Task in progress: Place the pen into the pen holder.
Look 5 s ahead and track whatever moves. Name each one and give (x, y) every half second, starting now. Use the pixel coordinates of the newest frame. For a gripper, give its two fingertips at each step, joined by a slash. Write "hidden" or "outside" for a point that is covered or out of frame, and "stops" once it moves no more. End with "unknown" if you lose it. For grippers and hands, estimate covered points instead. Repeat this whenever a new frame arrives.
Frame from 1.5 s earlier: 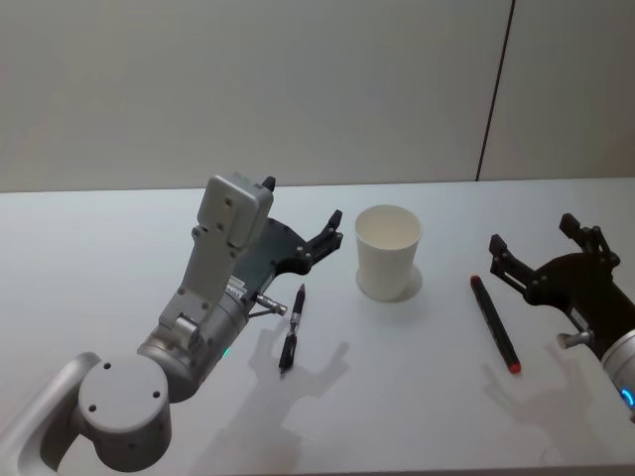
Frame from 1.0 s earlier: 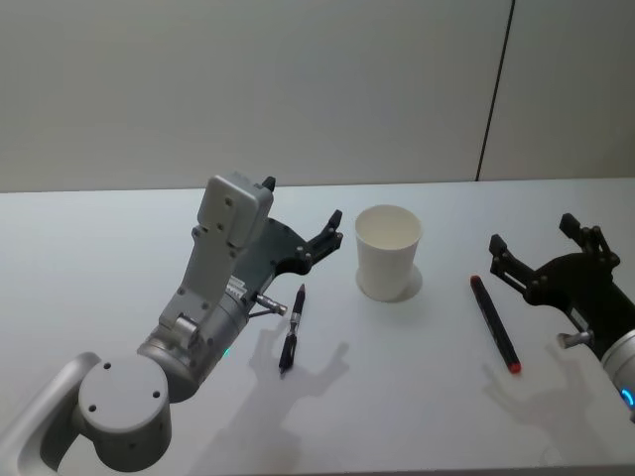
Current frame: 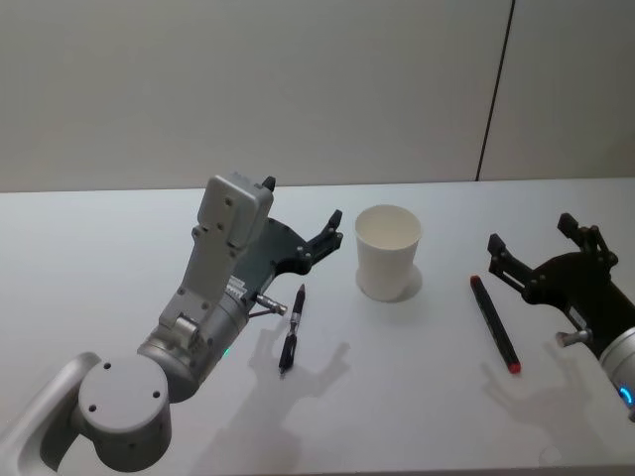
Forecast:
black marker with red ends: (495, 324) (495, 324) (495, 324) (495, 324) (495, 324) (495, 324) (493, 324) (489, 310) (484, 275) (478, 239) (465, 200)
robot's right gripper: (492, 241)/(559, 221) (486, 251)/(551, 234) (487, 264)/(550, 256) (470, 280)/(530, 275) (458, 293)/(516, 290) (456, 301)/(509, 298) (474, 307)/(501, 306) (478, 304)/(488, 303) (472, 273)/(483, 273) (468, 229)/(480, 228) (458, 180)/(469, 177)

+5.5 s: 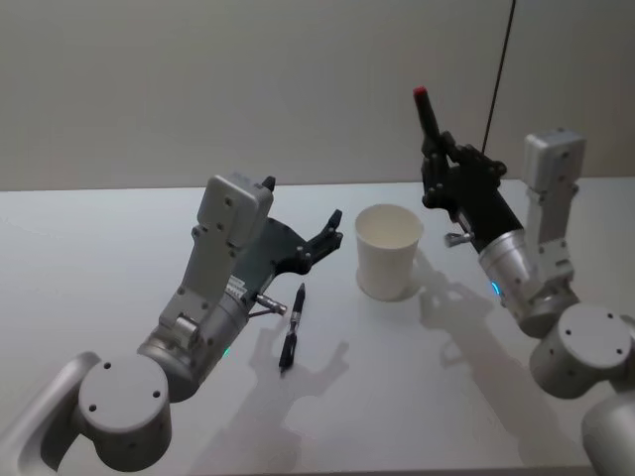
black marker with red ends: (439, 155) (414, 154) (394, 166) (384, 207) (386, 249) stops
robot's right gripper: (427, 143)/(439, 139) (401, 140)/(412, 135) (380, 155)/(390, 150) (368, 166)/(385, 158) (355, 169)/(394, 150) (353, 152)/(407, 129) (362, 128)/(419, 107) (400, 124)/(461, 107) (462, 145)/(527, 133) (510, 170)/(577, 162) (526, 179)/(594, 172)

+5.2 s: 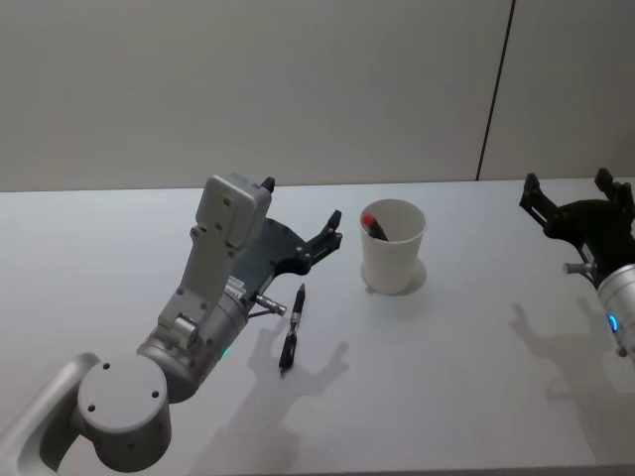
robot's left gripper: (269, 185)/(332, 217) (262, 201)/(324, 228) (253, 233)/(312, 252) (250, 265)/(307, 280) (250, 288)/(305, 302) (250, 303)/(304, 316) (252, 314)/(305, 329) (255, 325)/(303, 341) (267, 336)/(293, 345) (270, 340)/(290, 348) (275, 343)/(288, 349)

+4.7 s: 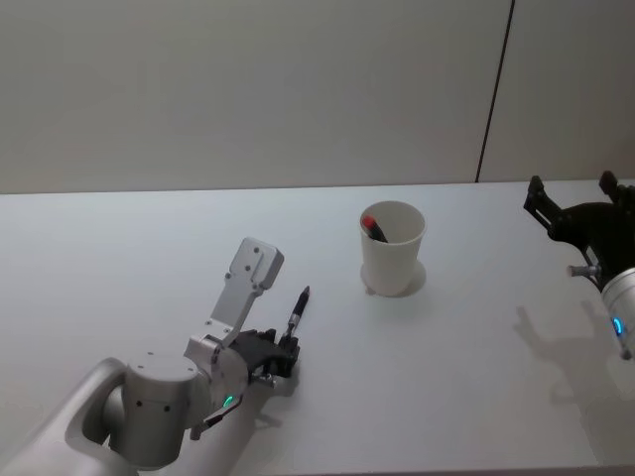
black and silver ballpoint pen: (291, 329) (295, 329) (297, 324) (281, 276) (272, 226) (283, 182) (312, 151) (343, 145) (357, 147) (361, 149) (362, 149)
robot's left gripper: (271, 341)/(289, 348) (278, 344)/(288, 349) (280, 338)/(290, 342) (263, 293)/(274, 297) (250, 244)/(261, 248) (259, 200)/(271, 205) (290, 172)/(301, 179) (320, 168)/(331, 177) (330, 172)/(341, 182) stops
robot's right gripper: (533, 183)/(602, 177) (533, 183)/(602, 177) (533, 183)/(602, 177) (533, 183)/(602, 177) (533, 183)/(602, 177) (533, 183)/(602, 177) (533, 183)/(602, 177) (533, 183)/(602, 177) (530, 183)/(598, 176) (510, 181)/(575, 169) (483, 183)/(541, 164)

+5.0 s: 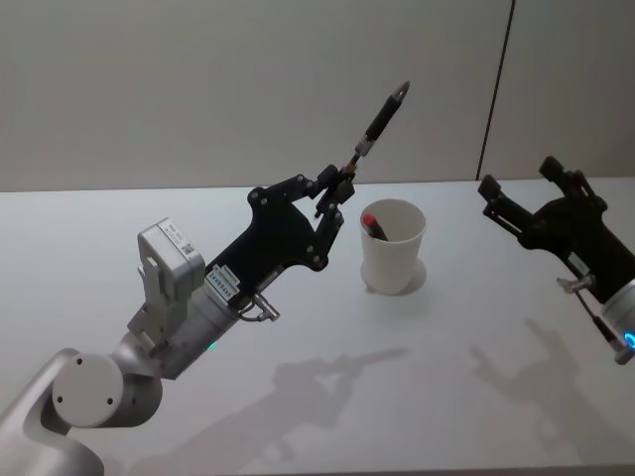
black and silver ballpoint pen: (362, 149) (362, 149) (362, 149) (362, 149) (362, 149) (363, 149) (365, 148) (369, 138) (383, 128) (413, 120) (418, 134)
robot's left gripper: (334, 173)/(345, 184) (334, 173)/(345, 184) (334, 174)/(345, 184) (334, 174)/(345, 184) (334, 174)/(345, 184) (334, 174)/(345, 184) (330, 166)/(353, 188) (317, 153)/(367, 201) (313, 150)/(370, 205) stops
robot's right gripper: (483, 183)/(541, 164) (455, 182)/(505, 153) (424, 173)/(465, 134) (399, 155)/(437, 117) (375, 138)/(409, 108) (362, 123)/(378, 109) (366, 115)/(370, 111) (370, 106)/(375, 102) (385, 96)/(390, 93) (414, 90)/(421, 86) (440, 94)/(448, 91)

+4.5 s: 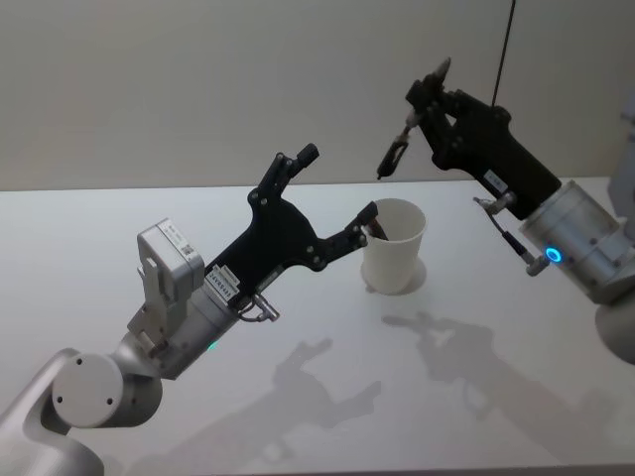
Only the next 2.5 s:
black and silver ballpoint pen: (413, 120) (418, 134) (424, 148) (426, 165) (414, 196) (402, 227)
robot's right gripper: (414, 90)/(421, 86) (440, 94)/(448, 91) (441, 114)/(449, 111) (419, 135)/(426, 132) (390, 149)/(421, 137) (374, 159)/(429, 137)

